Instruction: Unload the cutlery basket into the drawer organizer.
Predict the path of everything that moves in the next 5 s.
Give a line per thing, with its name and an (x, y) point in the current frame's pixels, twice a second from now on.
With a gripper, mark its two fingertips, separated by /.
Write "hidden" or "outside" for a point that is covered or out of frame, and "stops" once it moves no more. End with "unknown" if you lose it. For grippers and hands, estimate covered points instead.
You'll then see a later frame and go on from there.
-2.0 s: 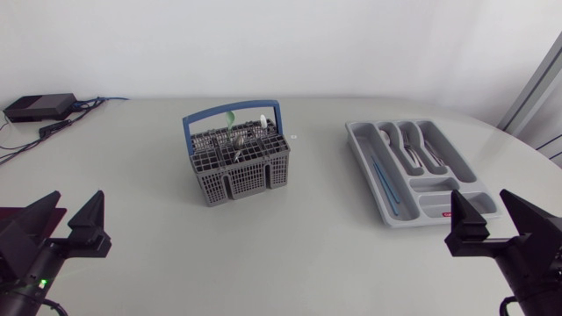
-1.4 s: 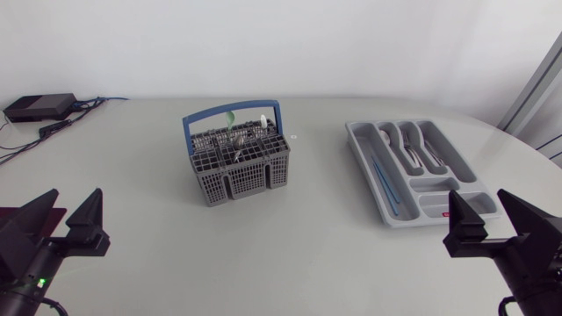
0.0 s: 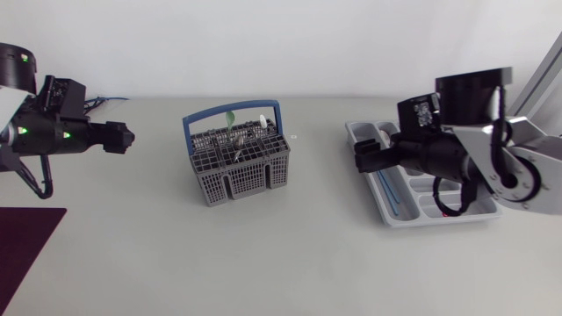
gray cutlery basket with blue handle: (239, 162) (239, 162) (239, 162) (237, 163) (234, 165) (234, 167) (234, 167) (237, 166) (249, 169) (257, 182) (257, 186)
metal teaspoon: (241, 169) (241, 169) (241, 169) (239, 170) (235, 173) (234, 175) (234, 175) (235, 174) (241, 178) (248, 192) (251, 199)
metal teaspoon: (241, 154) (241, 154) (241, 154) (240, 154) (237, 157) (237, 159) (237, 159) (241, 158) (249, 164) (259, 176) (258, 180)
green plastic spoon: (231, 133) (231, 133) (231, 133) (230, 133) (229, 136) (231, 139) (231, 139) (235, 138) (250, 143) (258, 154) (257, 159)
white plastic spoon: (264, 132) (264, 132) (264, 132) (264, 133) (264, 136) (266, 140) (266, 140) (270, 139) (284, 147) (295, 160) (294, 161)
robot's left gripper: (108, 141)/(142, 145) (136, 152)/(162, 161) (165, 156)/(170, 158) (180, 163)/(182, 164) (200, 164)/(202, 165) (201, 163)/(203, 165) (167, 155)/(169, 157) (194, 173)/(197, 174) (204, 174)/(207, 176) (206, 189)/(209, 192) (202, 201)/(204, 204)
robot's right gripper: (352, 149)/(391, 140) (309, 161)/(336, 144) (312, 147)/(316, 146) (284, 147)/(284, 147) (284, 160)/(284, 160) (291, 169)/(291, 169) (294, 162)/(294, 162) (288, 168)/(288, 168) (295, 182)/(295, 182) (309, 198)/(309, 198) (312, 206)/(312, 206)

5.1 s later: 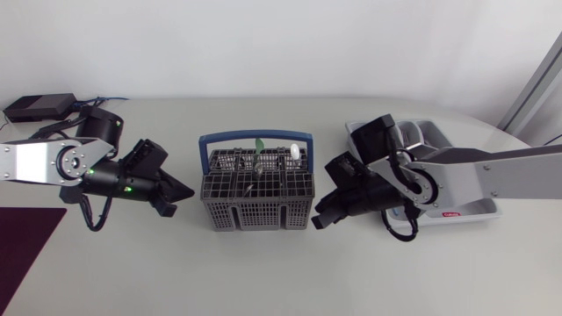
robot's left gripper: (194, 199)/(196, 202) (174, 193)/(183, 207) (222, 186)/(245, 225) (236, 187)/(261, 222) (236, 184)/(256, 210) (238, 186)/(251, 202) (242, 187)/(250, 196) (245, 190)/(248, 194) (241, 178)/(244, 182) (229, 151)/(232, 155) (242, 120)/(246, 124)
robot's right gripper: (317, 212)/(318, 211) (327, 213)/(351, 196) (330, 220)/(358, 200) (331, 221)/(359, 201) (335, 220)/(363, 200) (337, 225)/(365, 205) (338, 227)/(366, 208) (338, 227)/(366, 207) (338, 224)/(366, 205) (334, 219)/(363, 196) (340, 200)/(373, 167)

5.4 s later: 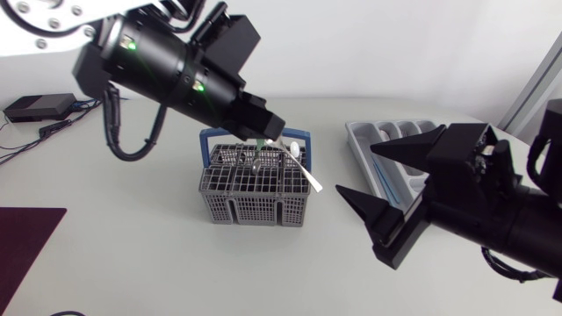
metal teaspoon: (291, 158) (306, 169) (306, 169) (307, 169) (306, 175) (336, 186) (388, 200) (430, 212) (436, 212) (442, 213) (445, 213)
robot's left gripper: (274, 142)/(277, 144) (292, 155)/(295, 157) (293, 158)/(297, 160) (293, 158)/(297, 160) (290, 159)/(298, 162) (258, 131)/(290, 141) (230, 133)/(261, 149) (223, 160)/(252, 179) (222, 166)/(250, 186) (221, 168)/(251, 188) (222, 175)/(251, 197)
robot's right gripper: (334, 191)/(371, 149) (306, 190)/(337, 155) (299, 180)/(314, 163) (302, 172)/(307, 167) (303, 172)/(303, 172) (325, 185)/(325, 185) (394, 193)/(394, 193) (425, 213)/(425, 213) (444, 207)/(444, 207) (440, 206)/(440, 199) (444, 207)/(448, 172)

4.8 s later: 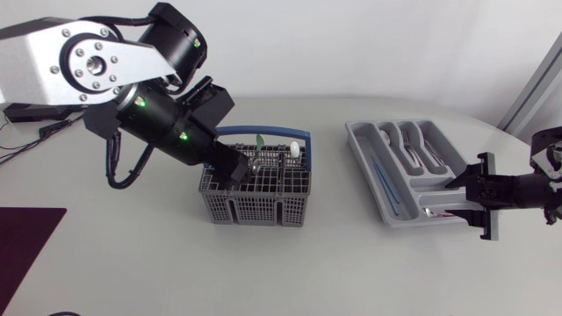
robot's left gripper: (222, 170)/(252, 191) (234, 176)/(263, 205) (240, 170)/(270, 201) (221, 166)/(253, 195) (193, 167)/(224, 193) (183, 168)/(210, 193) (187, 172)/(209, 199) (193, 176)/(214, 203) (203, 182)/(222, 210) (206, 181)/(224, 208) (210, 181)/(227, 209)
robot's right gripper: (443, 214)/(443, 190) (434, 213)/(444, 176) (385, 221)/(397, 185) (322, 207)/(339, 175) (263, 184)/(289, 164) (232, 181)/(263, 166) (230, 179)/(261, 166) (244, 163)/(275, 152) (245, 168)/(274, 159) (245, 173)/(265, 167) (248, 173)/(264, 168)

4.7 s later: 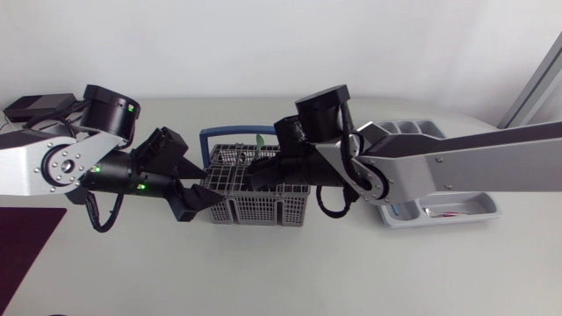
metal teaspoon: hidden hidden hidden hidden hidden hidden (258, 170) (255, 166) (255, 156) (261, 154) (356, 152)
robot's left gripper: (207, 182)/(225, 209) (211, 181)/(229, 209) (213, 181)/(230, 210) (216, 182)/(233, 211) (216, 182)/(233, 211) (216, 183)/(233, 212) (217, 182)/(233, 212) (217, 183)/(234, 212) (219, 188)/(234, 218) (217, 186)/(233, 219) (202, 178)/(220, 215)
robot's right gripper: (247, 172)/(264, 166) (247, 171)/(263, 167) (249, 169)/(258, 167) (252, 171)/(256, 170) (251, 172)/(251, 172) (251, 171)/(251, 171) (253, 167)/(253, 167) (248, 156)/(248, 156) (248, 142)/(248, 142) (255, 142)/(255, 142) (352, 127)/(352, 127)

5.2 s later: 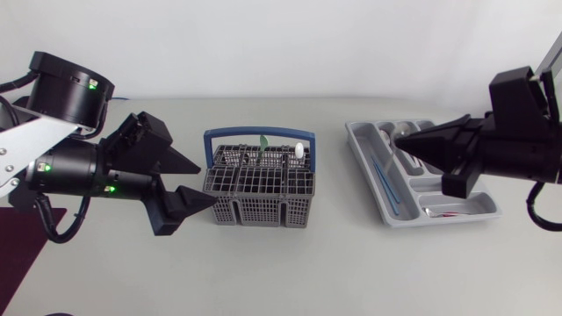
metal teaspoon: (393, 151) (423, 179) (447, 201) (446, 208) stops
green plastic spoon: (261, 155) (261, 155) (261, 155) (261, 155) (261, 155) (261, 155) (264, 158) (270, 164) (277, 171) (281, 176) (283, 179)
white plastic spoon: (298, 161) (298, 161) (298, 161) (298, 161) (298, 161) (298, 161) (295, 167) (288, 184) (281, 201) (273, 209) (269, 212)
robot's left gripper: (200, 177)/(219, 214) (202, 179)/(220, 217) (200, 180)/(219, 219) (198, 184)/(217, 223) (191, 200)/(209, 239) (203, 226)/(211, 244) (218, 236)/(220, 241) (211, 208)/(213, 211) (217, 178)/(220, 180) (225, 171)/(227, 173) (194, 197)/(197, 201)
robot's right gripper: (394, 145)/(394, 145) (427, 180)/(427, 180) (441, 201)/(441, 201) (439, 206)/(449, 191) (378, 181)/(400, 153) (329, 156)/(336, 152) (305, 153)/(305, 153) (305, 169)/(305, 169) (301, 196)/(301, 196) (292, 204)/(292, 204) (310, 153)/(310, 153)

